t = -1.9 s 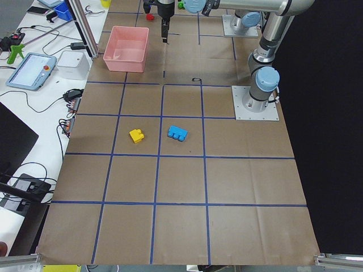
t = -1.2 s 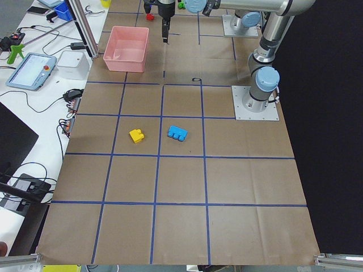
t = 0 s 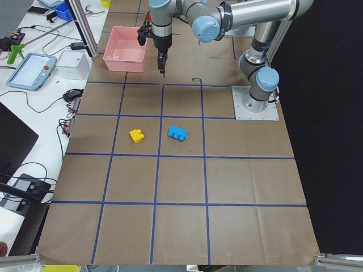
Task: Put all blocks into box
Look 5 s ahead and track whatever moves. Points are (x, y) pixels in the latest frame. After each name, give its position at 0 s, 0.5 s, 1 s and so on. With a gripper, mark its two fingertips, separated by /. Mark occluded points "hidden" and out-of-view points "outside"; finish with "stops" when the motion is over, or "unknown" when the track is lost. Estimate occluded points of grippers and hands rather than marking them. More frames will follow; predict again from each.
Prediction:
blue block: (178, 134) (178, 134) (178, 134) (178, 134) (178, 134) (178, 134) (178, 134) (176, 131) (175, 129) (169, 119) (149, 91)
robot's left gripper: (165, 82)/(167, 68) (171, 107)/(177, 92) (164, 118)/(173, 104) (161, 132)/(170, 119) (166, 136)/(173, 123) (170, 137)/(176, 124) (169, 139)/(175, 127) (171, 137)/(175, 129) (169, 136)/(173, 128) (161, 125)/(164, 115) (142, 98)/(143, 88)
robot's right gripper: outside outside outside outside outside (181, 1)/outside (182, 3)/outside (184, 6)/outside (185, 7)/(184, 1) (183, 5)/(183, 1) outside

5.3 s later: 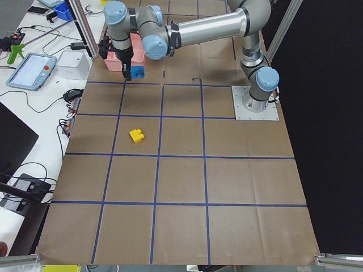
blue block: (136, 72) (134, 55) (139, 44) (139, 44) (138, 44) (136, 45) (133, 47) (130, 48) (130, 51) (130, 55) (130, 57)
red block: hidden hidden hidden hidden hidden hidden hidden (150, 17) hidden hidden (150, 8)
robot's left gripper: (129, 80)/(130, 71) (125, 57)/(125, 49) (135, 51)/(135, 43) (138, 52)/(137, 44) (134, 52)/(134, 44) (124, 46)/(124, 39) (123, 49)/(124, 42) (125, 54)/(126, 47) (122, 52)/(123, 42) (119, 47)/(120, 36) (121, 71)/(125, 57)
robot's right gripper: outside (147, 4)/(142, 2) (136, 19)/(129, 16) (138, 26)/(128, 23) (141, 20)/(132, 17) (150, 5)/outside (155, 6)/outside (151, 15)/(152, 8) (150, 20)/(151, 14) (150, 20)/(151, 17) (149, 15)/(150, 13)

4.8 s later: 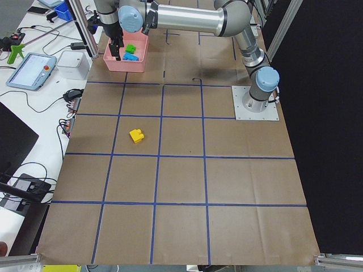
yellow block: (137, 135) (137, 135) (137, 135) (137, 135) (137, 135) (138, 135) (139, 135) (133, 118) (126, 98) (119, 77) (120, 54)
red block: hidden (147, 7) (140, 5) (134, 21) (129, 49) (131, 55) (133, 57) stops
robot's left gripper: (119, 59)/(122, 47) (122, 88)/(129, 74) (114, 109)/(129, 98) (114, 125)/(129, 116) (124, 133)/(138, 124) (132, 138)/(145, 129) (135, 138)/(145, 131) (132, 137)/(141, 131) (119, 123)/(128, 116) (115, 87)/(120, 79) (122, 52)/(123, 44)
robot's right gripper: (150, 18)/(150, 16) (150, 7)/(150, 5) (138, 7)/(137, 5) (124, 26)/(121, 24) (125, 36)/(119, 32) (133, 32)/(126, 27) (154, 11)/(148, 5) outside outside outside outside

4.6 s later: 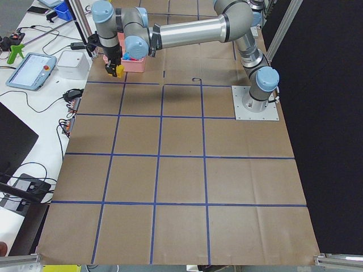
yellow block: (117, 71) (121, 47) (121, 45) hidden hidden hidden hidden hidden hidden hidden hidden
robot's left gripper: (116, 76)/(120, 68) (124, 45)/(124, 37) (121, 51)/(121, 44) (121, 55)/(121, 46) (125, 47)/(126, 37) (142, 46)/(144, 35) (162, 44)/(164, 33) (168, 44)/(170, 33) stops

